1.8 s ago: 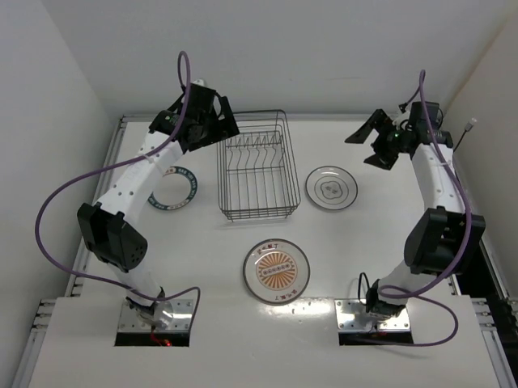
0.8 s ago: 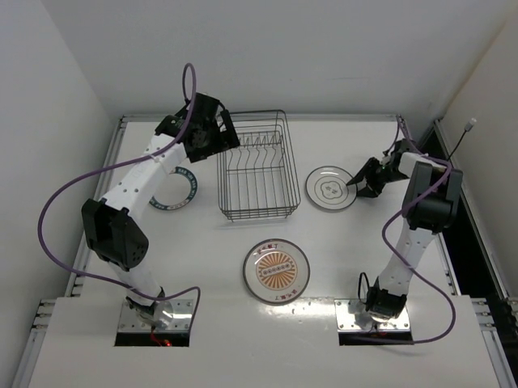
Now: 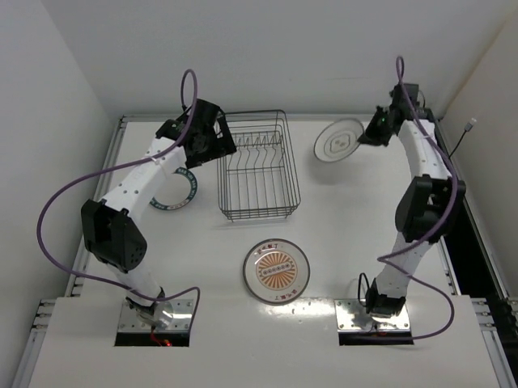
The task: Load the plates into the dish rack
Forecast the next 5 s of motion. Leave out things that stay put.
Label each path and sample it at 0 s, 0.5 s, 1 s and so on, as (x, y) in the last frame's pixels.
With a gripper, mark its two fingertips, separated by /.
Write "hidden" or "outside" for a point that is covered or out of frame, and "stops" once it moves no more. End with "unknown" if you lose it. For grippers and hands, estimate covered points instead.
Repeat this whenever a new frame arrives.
white plate with thin dark rim: (339, 140) (298, 104) (288, 130) (279, 142) stops
orange sunburst plate: (276, 271) (276, 271) (276, 271) (276, 271) (276, 271) (276, 271) (276, 271) (275, 267) (292, 242) (308, 180) (299, 132)
robot's left gripper: (205, 162)/(232, 152) (194, 171)/(223, 161) (188, 172)/(218, 163) (183, 176)/(213, 168) (180, 176)/(211, 167) (188, 173)/(217, 163) (196, 179)/(224, 168) (195, 186)/(223, 176) (192, 183)/(220, 173) (194, 174)/(222, 163) (194, 177)/(222, 166)
robot's right gripper: (358, 140)/(358, 140) (317, 98)/(317, 98) (299, 125)/(299, 125) (286, 132)/(288, 132) (276, 139)/(297, 136) (303, 223)/(319, 228) (303, 267)/(314, 277) (301, 269)/(302, 269) (316, 248)/(316, 248) (343, 171)/(344, 171) (317, 120)/(317, 120)

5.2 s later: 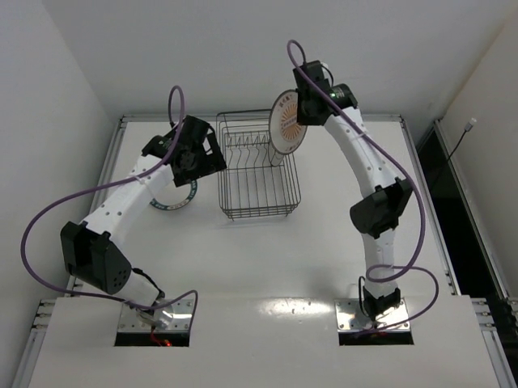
orange sunburst plate: (288, 122) (276, 126) (277, 125) (276, 125) (274, 132) (274, 138) stops
white plate with teal rim: (172, 188) (172, 188) (172, 188) (172, 188) (172, 188) (172, 188) (172, 188) (172, 188) (172, 188) (175, 184) (181, 177)
robot's left gripper: (194, 180)/(222, 169) (184, 188)/(213, 178) (178, 185)/(208, 175) (172, 183)/(202, 173) (170, 182)/(200, 172) (162, 185)/(193, 175) (156, 195)/(186, 184) (160, 195)/(178, 173) (146, 203)/(157, 179) (155, 206)/(162, 185) (167, 192)/(167, 192)
robot's right gripper: (306, 120)/(306, 120) (291, 121)/(291, 121) (292, 115)/(292, 115) (292, 111)/(292, 111) (281, 122)/(281, 122) (272, 141)/(278, 141) (256, 135)/(285, 132) (257, 152)/(284, 145) (275, 164)/(302, 156) (283, 159)/(310, 153) (291, 158)/(319, 152)

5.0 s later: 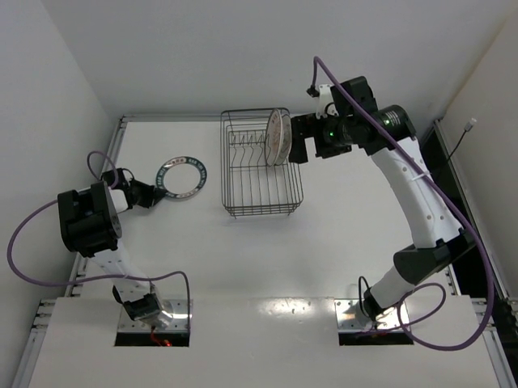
white plate with teal rim: (181, 177) (188, 168) (225, 151) (247, 154) (256, 137) (269, 137) (270, 137) (267, 139) (266, 139) (272, 141) (272, 141)
robot's left gripper: (167, 192)/(167, 192) (160, 171)/(160, 171) (203, 162)/(203, 162) (225, 164)/(225, 164) (214, 165)/(224, 148) (185, 186)/(202, 170) (193, 184)/(213, 171) (184, 184)/(206, 173) (180, 183)/(203, 173) (208, 160)/(229, 153) (224, 158)/(243, 151)
robot's right gripper: (291, 158)/(319, 152) (270, 148)/(290, 148) (250, 148)/(262, 157) (258, 160)/(261, 163) (268, 130)/(269, 131) (288, 131)/(289, 131) (277, 141)/(278, 141) (273, 140)/(274, 140) (261, 141)/(273, 141) (292, 112)/(323, 114) (304, 159)/(333, 160)

